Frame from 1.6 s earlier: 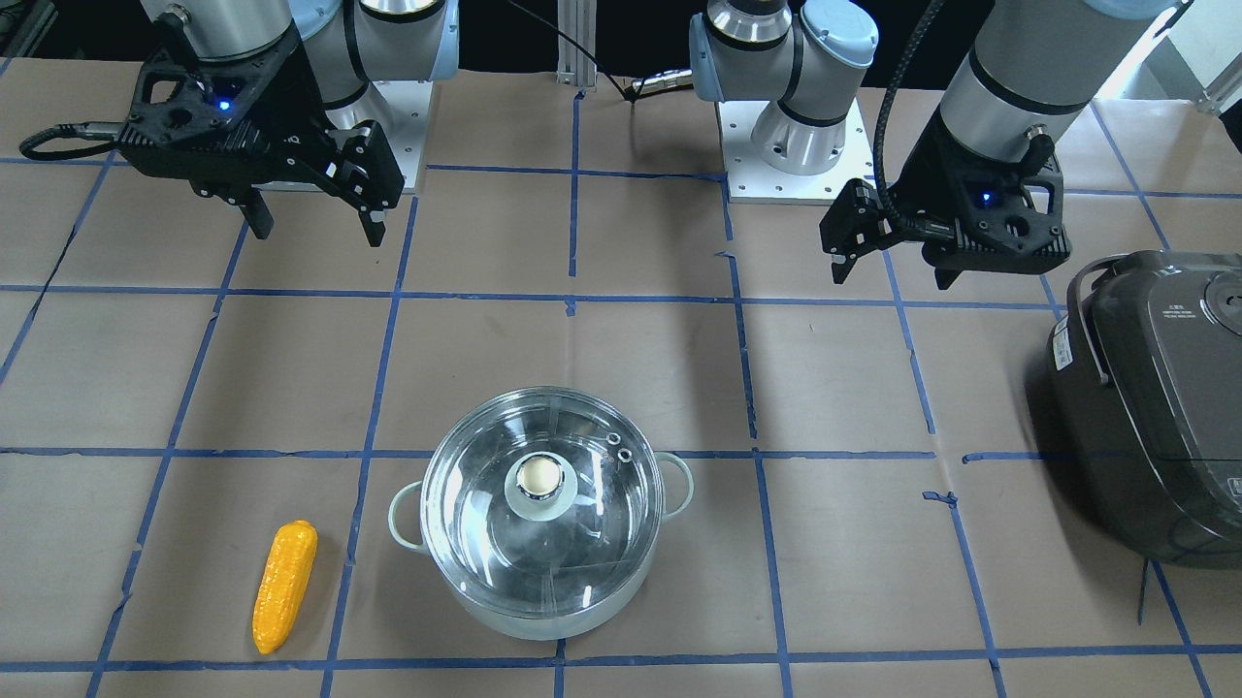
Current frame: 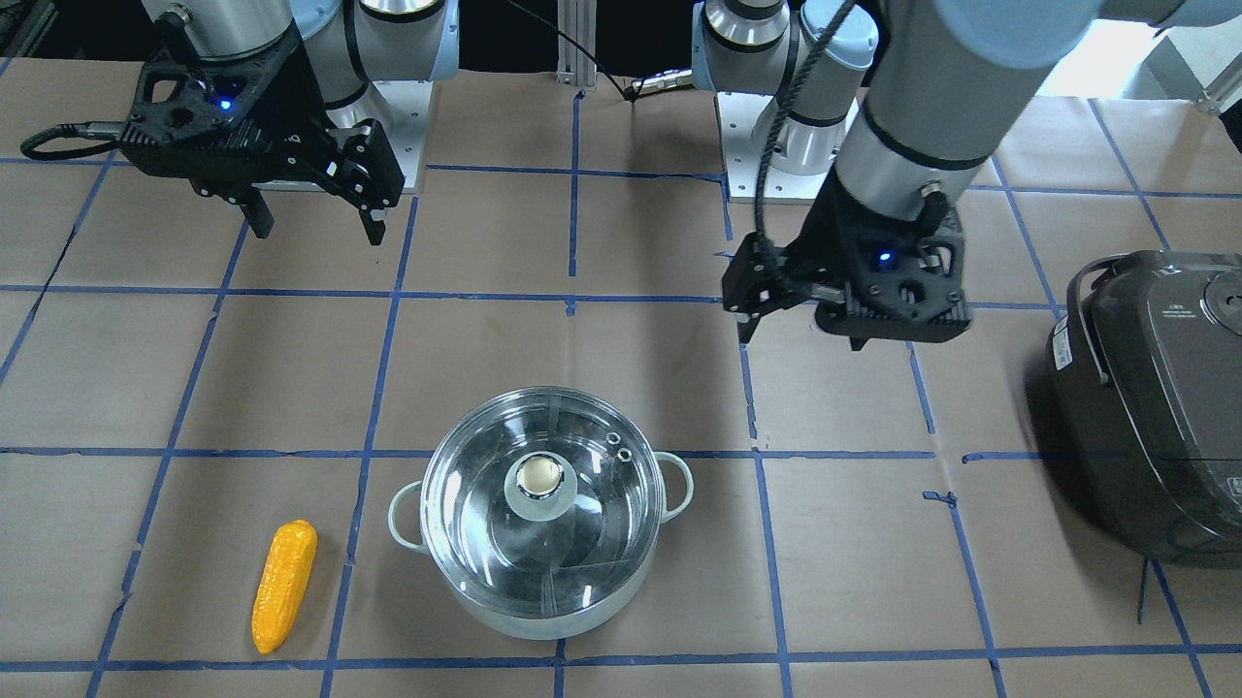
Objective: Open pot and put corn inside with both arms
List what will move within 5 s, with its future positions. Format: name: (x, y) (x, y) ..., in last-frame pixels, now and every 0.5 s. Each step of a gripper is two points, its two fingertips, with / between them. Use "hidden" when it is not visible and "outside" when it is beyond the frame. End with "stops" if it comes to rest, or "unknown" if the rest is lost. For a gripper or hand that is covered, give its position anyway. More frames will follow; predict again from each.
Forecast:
glass pot lid: (540, 498) (540, 498) (540, 498) (542, 495) (544, 493) (568, 497) (679, 526) (789, 555) (888, 582) (879, 582) (871, 582)
robot's left gripper: (860, 337)/(760, 330) (676, 440)/(578, 443) (598, 475)/(507, 486) (584, 480)/(495, 494) (562, 481)/(503, 490) (583, 462)/(532, 467) (824, 517)/(771, 518) (935, 551)/(889, 551) (916, 572)/(874, 572) (905, 569)/(861, 569) (944, 553)/(865, 554)
robot's right gripper: (376, 240)/(274, 235) (376, 240)/(274, 235) (376, 240)/(274, 235) (376, 240)/(274, 234) (376, 240)/(274, 234) (362, 251)/(260, 243) (278, 304)/(174, 290) (264, 487)/(172, 474) (269, 574)/(196, 563) (284, 588)/(224, 579) (308, 589)/(263, 583)

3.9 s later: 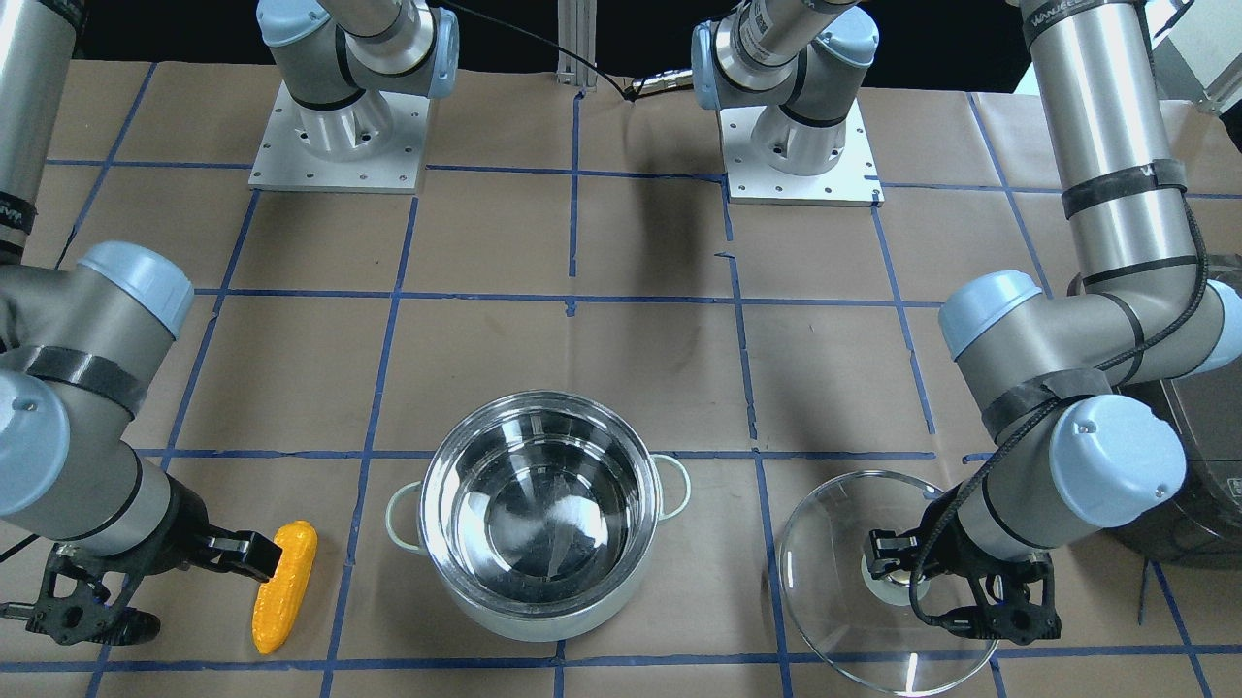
yellow corn cob: (283, 586) (283, 586) (283, 586) (279, 587) (284, 567) (339, 548) (441, 542) (544, 535) stops
robot's left gripper: (917, 572)/(875, 572) (905, 569)/(863, 569) (939, 559)/(861, 561) (968, 430)/(875, 427) (951, 333)/(851, 324) (922, 304)/(823, 293) (922, 295)/(823, 284) (925, 292)/(826, 280) (912, 268)/(816, 257) stops
robot's right gripper: (270, 571)/(196, 560) (281, 587)/(220, 578) (308, 590)/(259, 583) (310, 580)/(283, 576) (301, 555)/(269, 553) (492, 475)/(456, 475) (566, 513)/(534, 513) (572, 528)/(538, 529) (583, 497)/(501, 498) (469, 304)/(372, 297) (379, 183)/(290, 172)

